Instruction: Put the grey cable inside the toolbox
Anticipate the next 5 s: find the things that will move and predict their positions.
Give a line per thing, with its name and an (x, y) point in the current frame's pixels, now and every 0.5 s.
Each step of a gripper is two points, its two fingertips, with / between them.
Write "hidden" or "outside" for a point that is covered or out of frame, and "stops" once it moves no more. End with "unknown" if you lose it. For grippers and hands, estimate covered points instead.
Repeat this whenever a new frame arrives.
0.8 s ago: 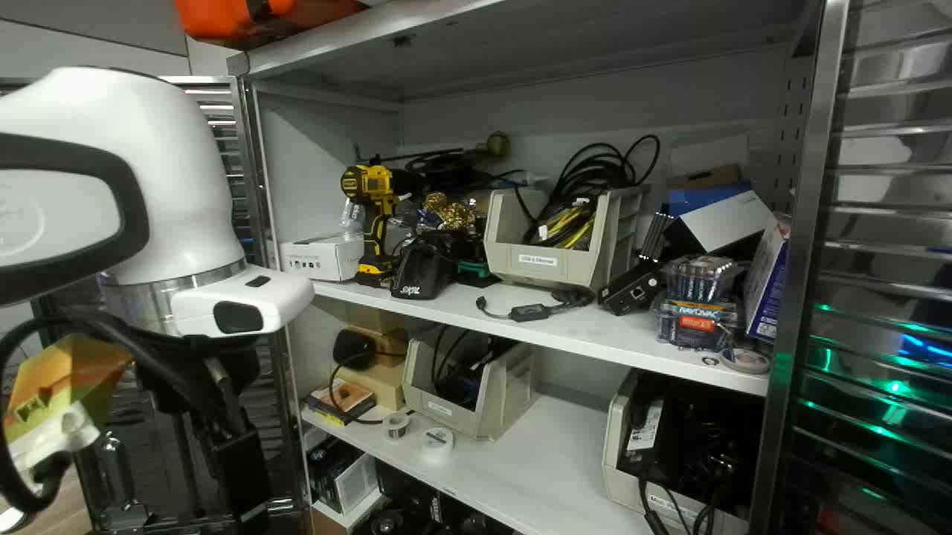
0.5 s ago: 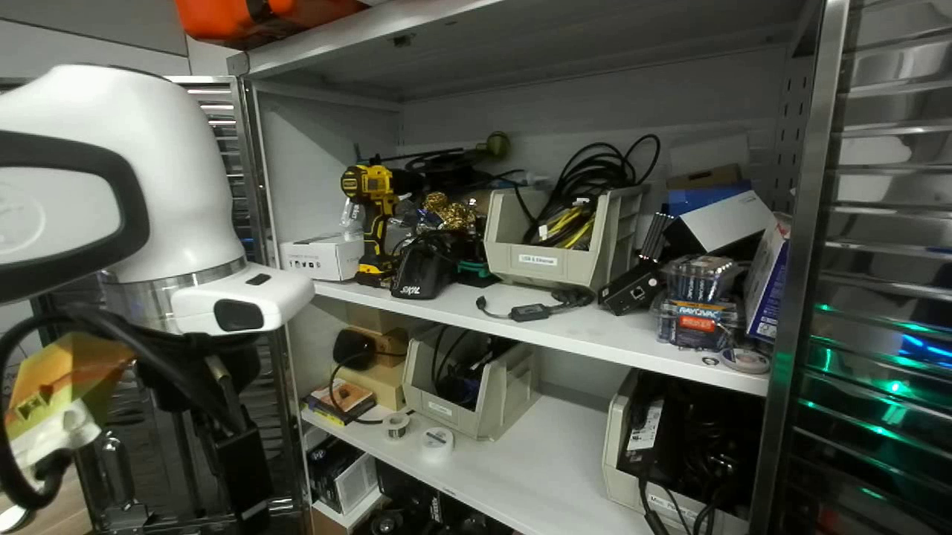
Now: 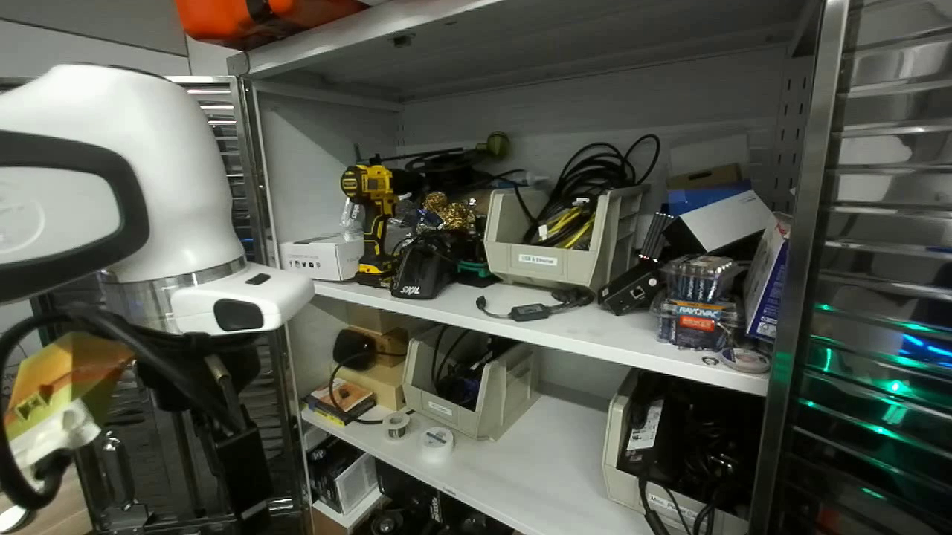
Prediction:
gripper: (259, 524)/(231, 471) (259, 524)/(231, 471) (259, 524)/(231, 471) (281, 505)/(251, 456) (372, 443)/(333, 409) (457, 375)/(419, 344) (508, 335)/(474, 306) (536, 312)/(504, 289) (567, 321)/(535, 298) (558, 317)/(528, 294) (541, 324)/(516, 306)

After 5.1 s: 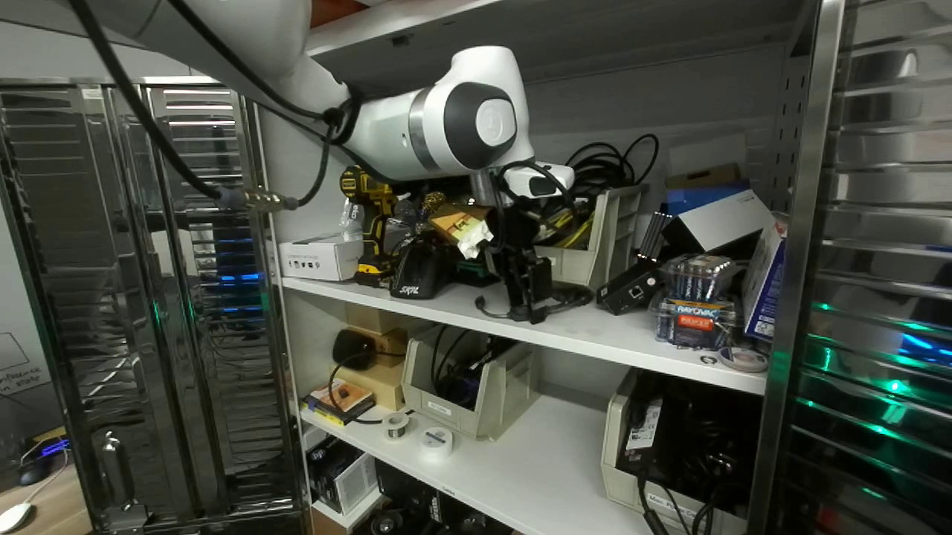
dark grey cable: (535, 306) (529, 306) (526, 285) (524, 263) (537, 239) (551, 191) (565, 191) (569, 205) (566, 209) stops
gripper: (538, 322)/(519, 306) (533, 318)/(523, 310) (518, 311)/(506, 305) (526, 275)/(514, 269) (548, 233)/(536, 228) (553, 185)/(542, 182) (564, 188)/(552, 187) (570, 213)/(553, 211) (548, 178)/(515, 178) (516, 209)/(482, 202) (428, 310)/(395, 287)

